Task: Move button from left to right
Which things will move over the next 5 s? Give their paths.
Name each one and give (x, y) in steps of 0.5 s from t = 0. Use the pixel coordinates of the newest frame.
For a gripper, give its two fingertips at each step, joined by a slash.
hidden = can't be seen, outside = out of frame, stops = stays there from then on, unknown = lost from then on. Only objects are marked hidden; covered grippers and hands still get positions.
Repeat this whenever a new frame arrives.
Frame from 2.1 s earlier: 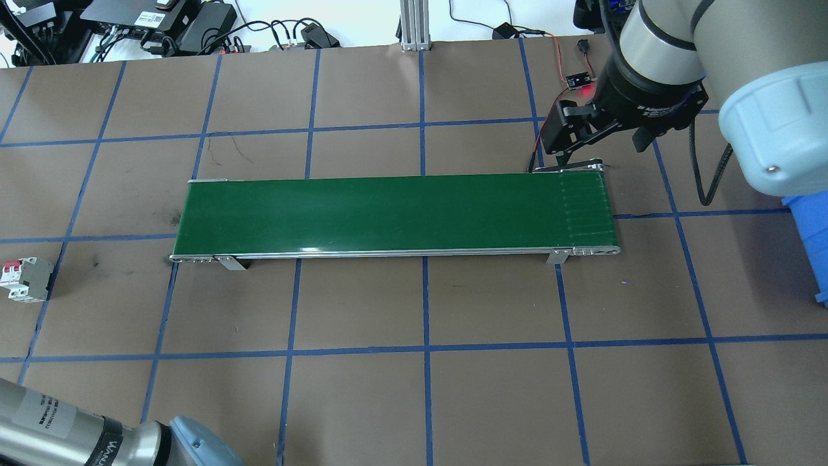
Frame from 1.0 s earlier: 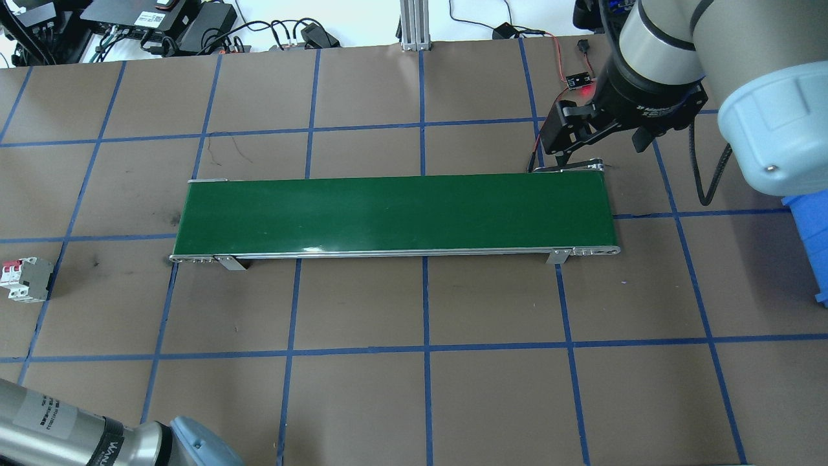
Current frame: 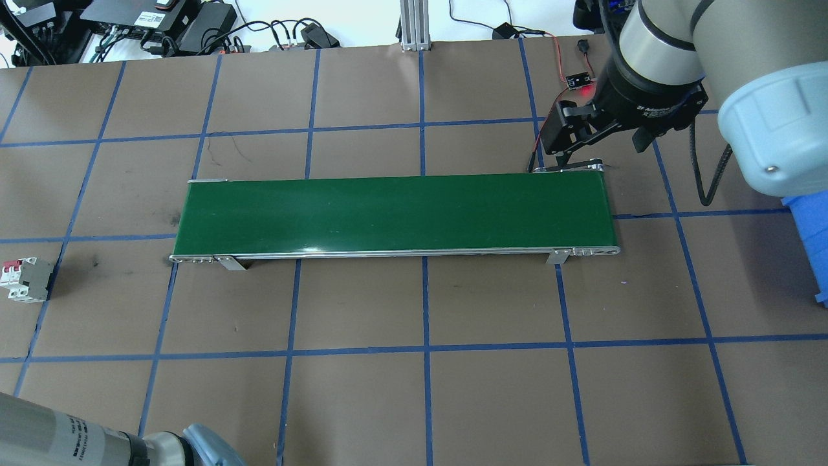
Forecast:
green push button with white body: hidden hidden (82, 153) (148, 170) (199, 204) (220, 207) (229, 207) (233, 208) (238, 207) (272, 208) (308, 207)
robot's left gripper: outside outside (95, 165)/(99, 164) (159, 177)/(161, 175) (209, 213)/(210, 210) (227, 214)/(228, 211) (236, 213)/(237, 209) (238, 217)/(241, 209) (231, 229)/(248, 188) (235, 224)/(253, 180) (217, 224)/(255, 182)

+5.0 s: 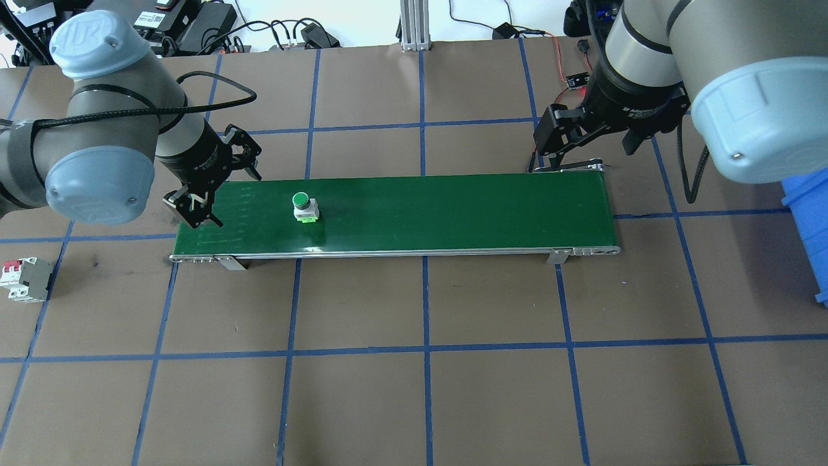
green push button with white body: (305, 207) (343, 206) (380, 205) (413, 205) (450, 203) (485, 203) (528, 196) (622, 163) hidden hidden hidden
robot's left gripper: (219, 221)/(255, 179) (181, 205)/(242, 183) (159, 159)/(226, 154) (144, 150)/(212, 159) stops
robot's right gripper: (554, 161)/(623, 149) (525, 168)/(581, 159) (515, 178)/(567, 170) (483, 172)/(535, 176) (454, 178)/(505, 182) (477, 200)/(489, 200) (521, 199)/(521, 199) (649, 159)/(649, 159) outside outside outside

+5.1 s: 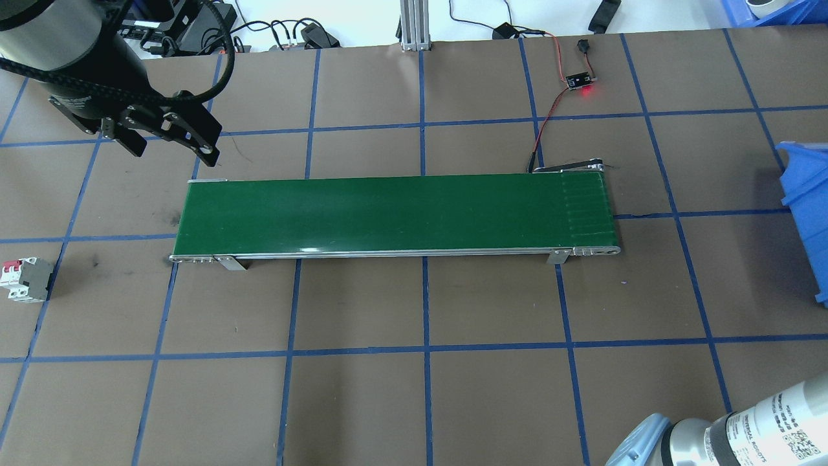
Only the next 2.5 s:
robot's right gripper: outside outside outside (752, 165)/(810, 133) (618, 157)/(688, 137) (565, 146)/(633, 130)

